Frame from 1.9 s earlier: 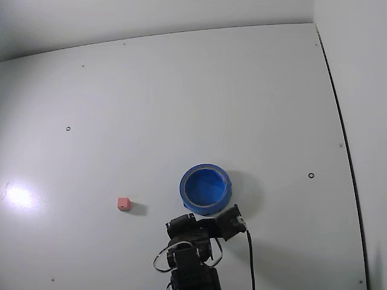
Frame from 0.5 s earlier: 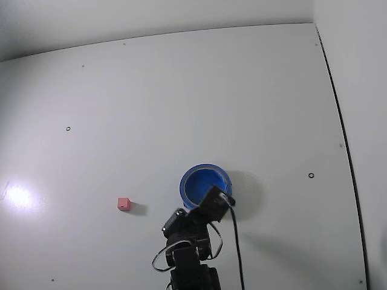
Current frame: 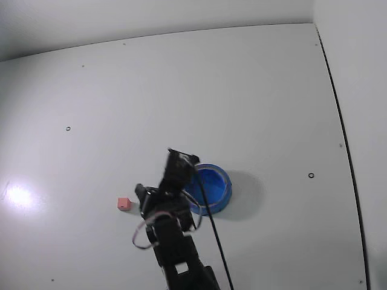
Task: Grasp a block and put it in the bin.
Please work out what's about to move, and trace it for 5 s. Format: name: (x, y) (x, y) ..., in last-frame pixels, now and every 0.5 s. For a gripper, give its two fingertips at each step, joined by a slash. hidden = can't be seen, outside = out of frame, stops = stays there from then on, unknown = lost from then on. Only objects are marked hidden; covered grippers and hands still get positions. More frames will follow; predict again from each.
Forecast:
gripper: (167, 189)/(144, 178) (134, 183)/(110, 176) (141, 194)/(119, 187) (142, 196)/(120, 189) (136, 200)/(113, 193) (132, 203)/(110, 196) (136, 208)/(114, 202) (135, 208)/(113, 201) (136, 208)/(114, 202) (131, 202)/(110, 195) (139, 196)/(132, 193)

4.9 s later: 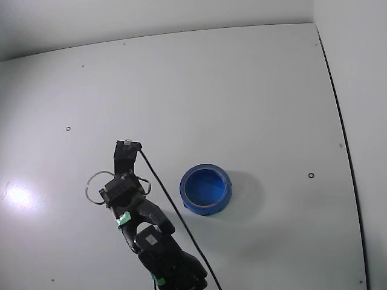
gripper: (133, 200)/(126, 198) (173, 167)/(168, 161) (202, 180)/(198, 174) (203, 179)/(197, 172) (204, 178)/(200, 174) (197, 151)/(196, 150) (212, 202)/(212, 201) (214, 211)/(214, 211) stops

